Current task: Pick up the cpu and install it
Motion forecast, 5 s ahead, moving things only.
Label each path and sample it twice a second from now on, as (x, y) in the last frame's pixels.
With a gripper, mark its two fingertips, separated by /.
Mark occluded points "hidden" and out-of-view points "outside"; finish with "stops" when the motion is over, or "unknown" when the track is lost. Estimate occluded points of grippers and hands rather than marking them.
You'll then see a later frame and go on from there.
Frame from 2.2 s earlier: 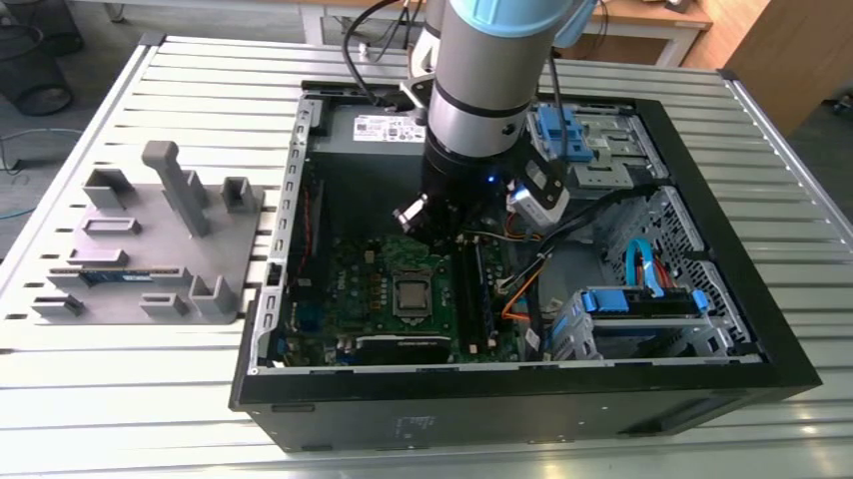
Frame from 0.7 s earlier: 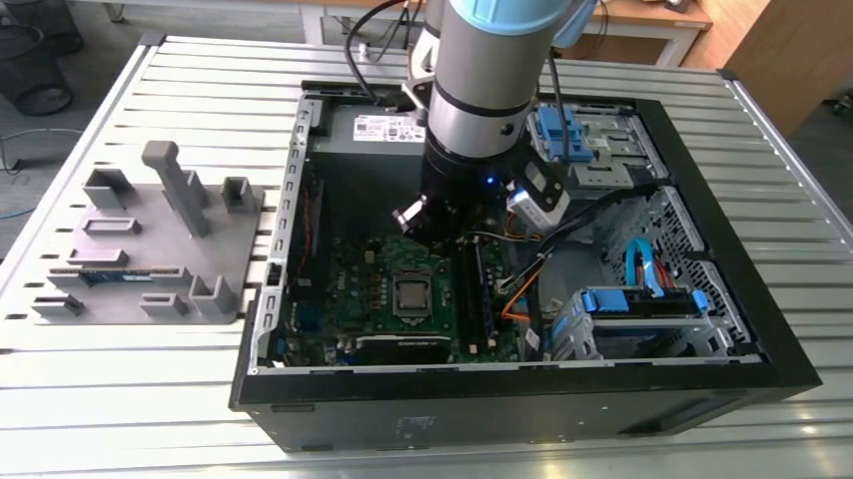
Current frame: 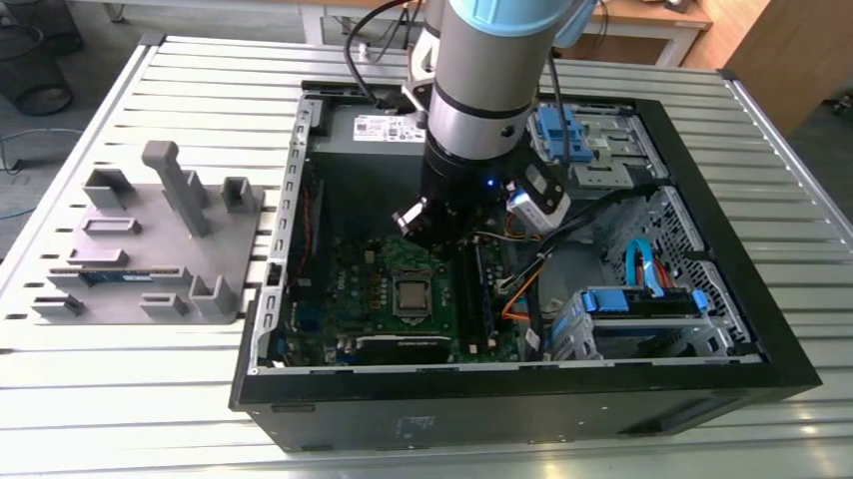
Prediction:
gripper: (448, 261)/(448, 261) (448, 263)/(448, 263) (448, 266)/(448, 266) (448, 267)/(447, 268) (448, 268)/(447, 269) (447, 269)/(446, 269) (446, 270)/(445, 270) (445, 272)/(445, 272) stops

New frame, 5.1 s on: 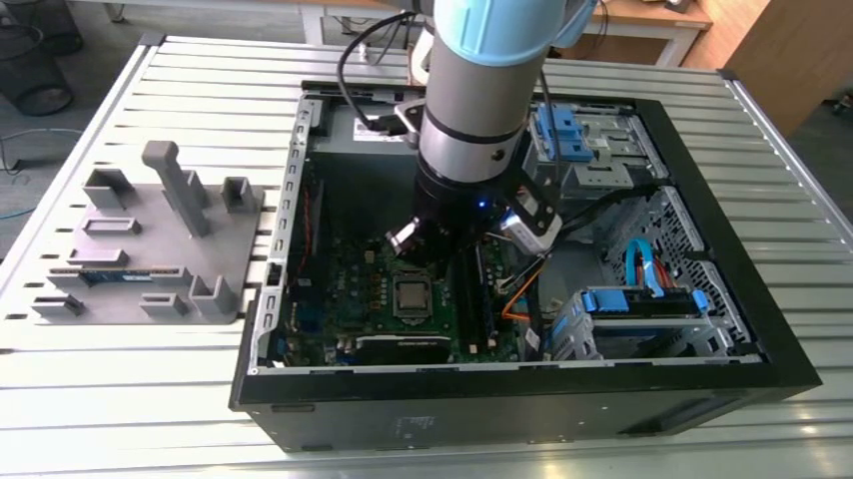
gripper: (442, 278)/(442, 279) (442, 281)/(441, 281) (442, 284)/(441, 284) (442, 287)/(441, 287) (442, 290)/(441, 290) (442, 290)/(441, 290) (442, 291)/(442, 292) (444, 293)/(443, 293) stops

